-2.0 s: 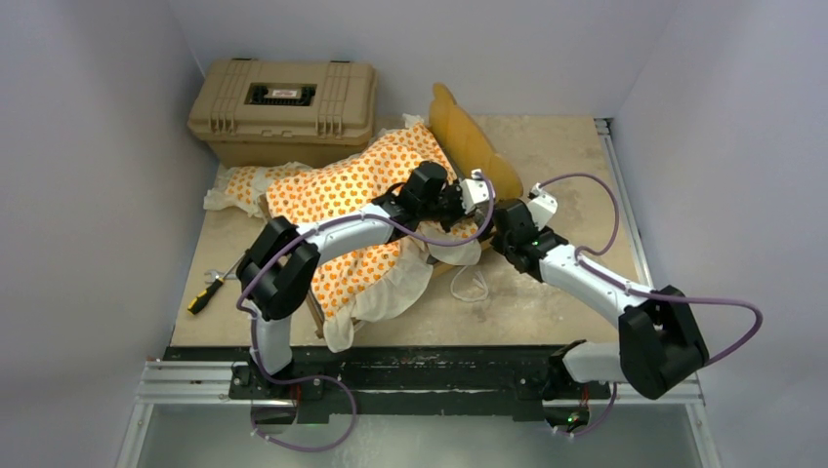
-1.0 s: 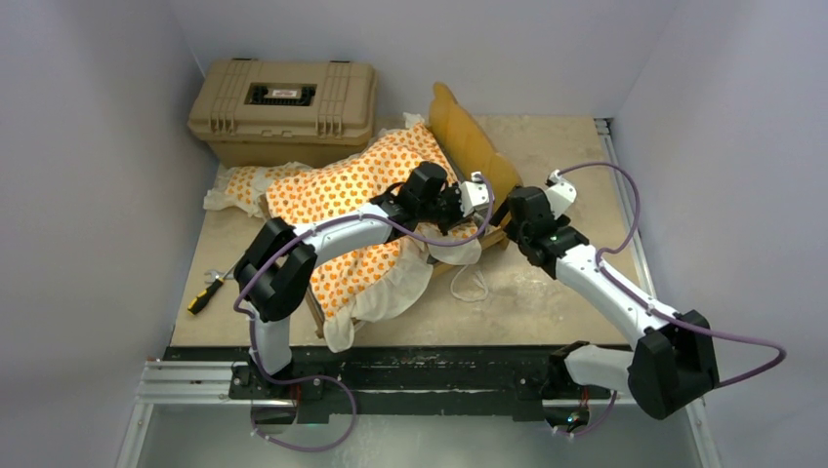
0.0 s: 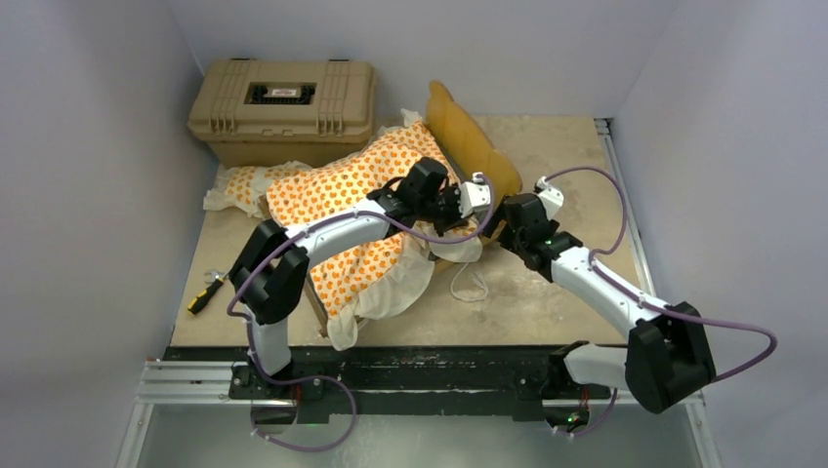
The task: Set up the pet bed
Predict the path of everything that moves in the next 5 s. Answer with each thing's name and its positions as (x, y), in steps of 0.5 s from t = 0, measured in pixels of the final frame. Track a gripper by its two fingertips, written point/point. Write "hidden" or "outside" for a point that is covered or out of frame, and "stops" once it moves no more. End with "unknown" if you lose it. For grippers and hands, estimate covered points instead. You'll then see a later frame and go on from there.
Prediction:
robot's left gripper: (468, 222)/(469, 224) (469, 229)/(470, 230) (471, 211)/(475, 236) (439, 188)/(457, 218) (400, 193)/(422, 221) (381, 183)/(407, 208) (373, 177)/(400, 201) (367, 174)/(395, 198) (365, 173)/(394, 197) (373, 179)/(400, 203) (380, 188)/(408, 212)
robot's right gripper: (491, 227)/(521, 243) (507, 236)/(534, 255) (505, 251)/(524, 265) (498, 259)/(509, 265) (480, 254)/(489, 257) (478, 256)/(487, 259) (475, 249)/(478, 250) (483, 256)/(483, 256) (537, 259)/(537, 259) (526, 253)/(543, 267) (472, 267)/(491, 269)

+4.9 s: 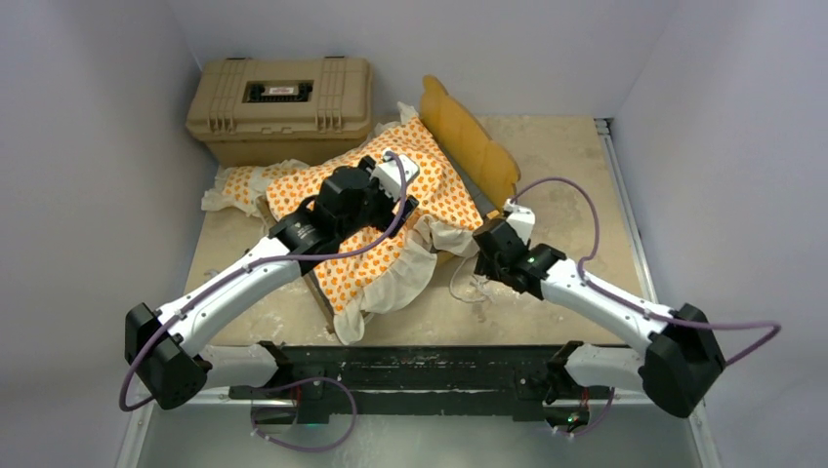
robot's left gripper: (382, 185)/(408, 209) (376, 194)/(405, 216) (376, 195)/(406, 216) (378, 199)/(414, 219) (389, 206)/(425, 221) (434, 238)/(467, 256) (446, 252)/(479, 266) (439, 241)/(473, 252) (428, 236)/(464, 246) (422, 237)/(459, 248) (420, 237)/(457, 249)
robot's right gripper: (483, 263)/(502, 268) (444, 279)/(459, 276) (473, 286)/(473, 286) (489, 263)/(503, 267) (486, 273)/(491, 274) (509, 245)/(509, 245) (500, 259)/(500, 259) (466, 282)/(466, 282) (457, 290)/(473, 293) (476, 266)/(486, 268) (472, 264)/(479, 266)

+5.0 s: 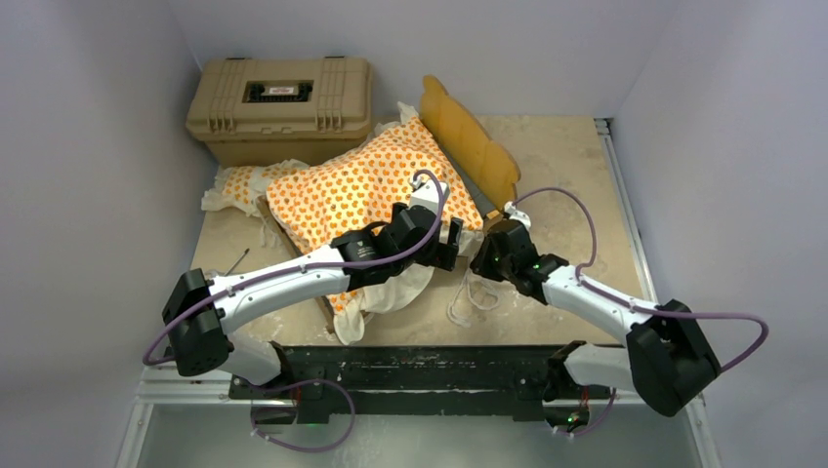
robot's left gripper: (420, 237)/(457, 249) (419, 238)/(455, 249) (416, 240)/(453, 252) (416, 240)/(453, 252) (417, 240)/(453, 252) (423, 243)/(458, 256) (425, 244)/(460, 258) (429, 245)/(461, 262) (451, 294)/(464, 310) (456, 299)/(462, 305) (458, 272)/(460, 274)
robot's right gripper: (472, 264)/(479, 266) (469, 259)/(474, 261) (480, 261)/(480, 261) (493, 263)/(494, 264) (500, 262)/(505, 265) (483, 248)/(489, 250) (477, 253)/(481, 254) stops

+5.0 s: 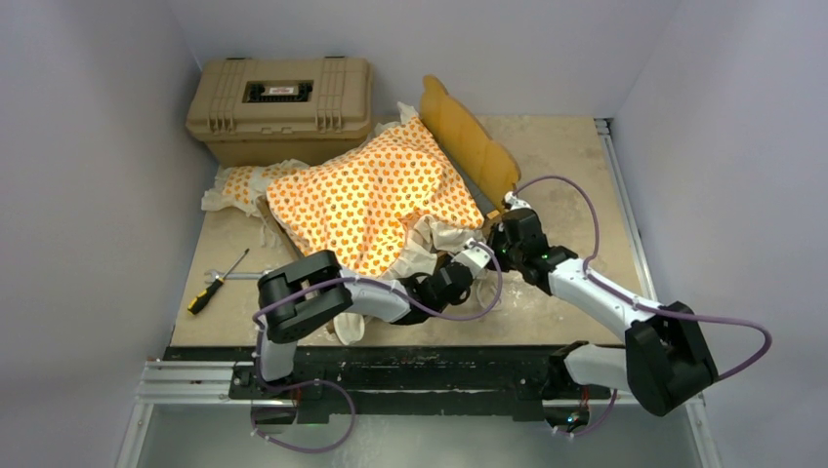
robot's left gripper: (461, 270)/(463, 271) (460, 258)/(472, 267) (456, 264)/(468, 271) (448, 276)/(461, 280) (462, 276)/(479, 275) (448, 271)/(463, 267) (466, 271)/(476, 268) (446, 259)/(456, 257) (439, 257)/(449, 256) stops
robot's right gripper: (478, 258)/(478, 258) (478, 265)/(478, 265) (476, 264)/(476, 264) (471, 269)/(471, 269) (473, 265)/(473, 265) (474, 261)/(474, 261) (475, 261)/(475, 261) (474, 267)/(474, 267) (465, 277)/(465, 277) (462, 276)/(465, 276) (463, 270)/(465, 270)

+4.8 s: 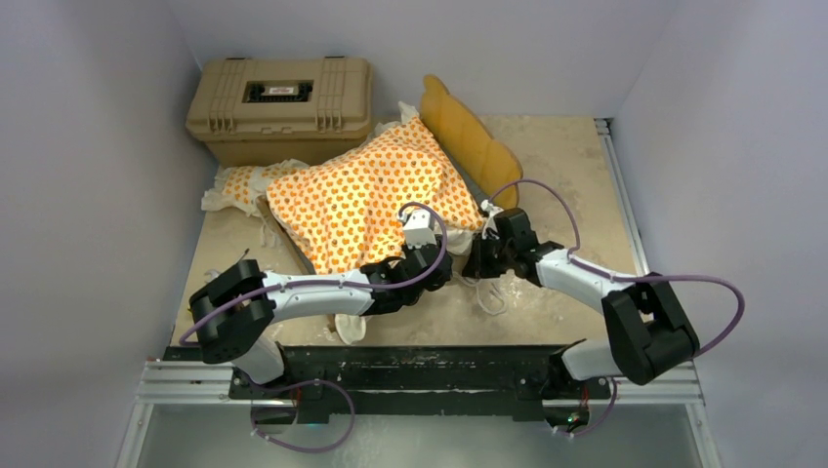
robot's left gripper: (439, 257)/(449, 256) (438, 257)/(449, 257) (429, 253)/(440, 252) (426, 254)/(438, 255) (439, 254)/(449, 256) (462, 261)/(466, 264) (436, 246)/(443, 250) (449, 253)/(468, 268) (446, 285)/(452, 290) (452, 282)/(457, 285) (462, 265)/(469, 269)
robot's right gripper: (463, 272)/(465, 272) (456, 275)/(466, 273) (463, 266)/(471, 265) (464, 268)/(471, 268) (472, 267)/(472, 267) (480, 263)/(480, 263) (474, 263)/(474, 263) stops

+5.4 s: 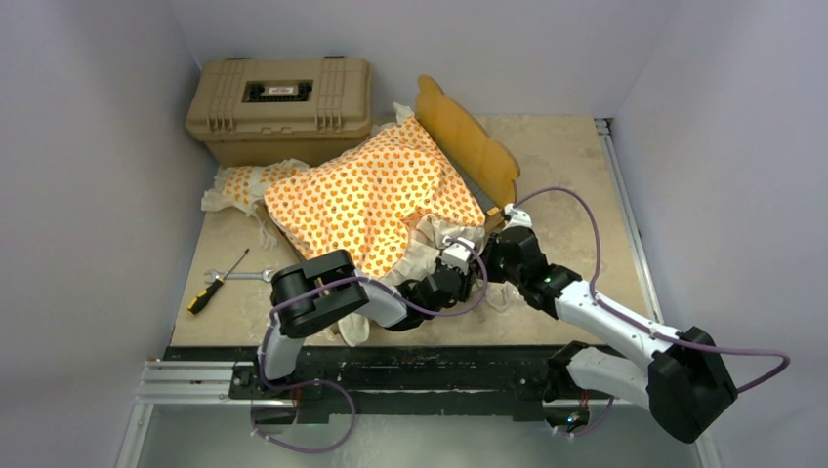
robot's left gripper: (464, 269)/(475, 274) (446, 263)/(457, 267) (443, 264)/(454, 268) (443, 263)/(453, 267) (441, 262)/(452, 266) (441, 262)/(451, 266) (441, 262)/(451, 266) (441, 262)/(452, 266) (441, 262)/(452, 267) (441, 263)/(451, 267) (449, 261)/(461, 267)
robot's right gripper: (473, 264)/(473, 264) (465, 278)/(465, 278) (455, 277)/(466, 277) (470, 262)/(482, 262) (469, 270)/(474, 269) (466, 271)/(472, 271) (476, 262)/(483, 262) (470, 272)/(478, 271) (468, 271)/(474, 271) (475, 261)/(475, 261) (489, 260)/(489, 260)

